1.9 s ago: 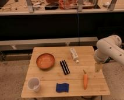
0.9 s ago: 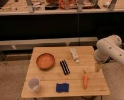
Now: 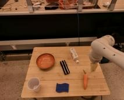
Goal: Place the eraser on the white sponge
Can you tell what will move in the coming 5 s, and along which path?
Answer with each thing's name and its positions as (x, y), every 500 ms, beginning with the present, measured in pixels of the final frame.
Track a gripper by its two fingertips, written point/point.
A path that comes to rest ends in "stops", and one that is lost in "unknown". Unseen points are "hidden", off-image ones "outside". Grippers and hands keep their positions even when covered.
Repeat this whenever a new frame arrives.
robot's right gripper: (91, 71)/(86, 57) (85, 71)/(80, 58) (81, 70)/(75, 58) (78, 70)/(72, 58) (76, 70)/(69, 58) (74, 70)/(67, 59) (74, 70)/(66, 60) (73, 71)/(65, 61) (73, 71)/(64, 62) (72, 71)/(63, 63) (72, 72)/(63, 64)

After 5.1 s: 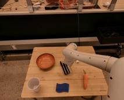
black and white striped eraser: (65, 67) (65, 67) (65, 67) (65, 67) (65, 67) (65, 68) (65, 68) (65, 69) (65, 70) (65, 72) (65, 73)
robot's right gripper: (72, 72)/(63, 64) (72, 72)/(62, 65) (72, 72)/(61, 66) (71, 72)/(60, 67) (70, 72)/(59, 68) (68, 71)/(62, 69) (66, 71)/(63, 70) (65, 71)/(64, 71) (65, 73)/(64, 73) (66, 75)/(65, 75) (66, 76)/(65, 76)

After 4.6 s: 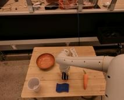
black and white striped eraser: (65, 72) (65, 73) (65, 74) (65, 75) (65, 76) (65, 76) stops
robot's right gripper: (66, 75)/(64, 75) (66, 77)/(65, 76) (66, 78)/(64, 77) (67, 78)/(63, 78) (68, 79)/(63, 78) (68, 79)/(63, 78) (67, 79)/(63, 79) (68, 79)/(63, 79) (67, 79)/(63, 79) (69, 80)/(61, 79) (69, 80)/(61, 79)

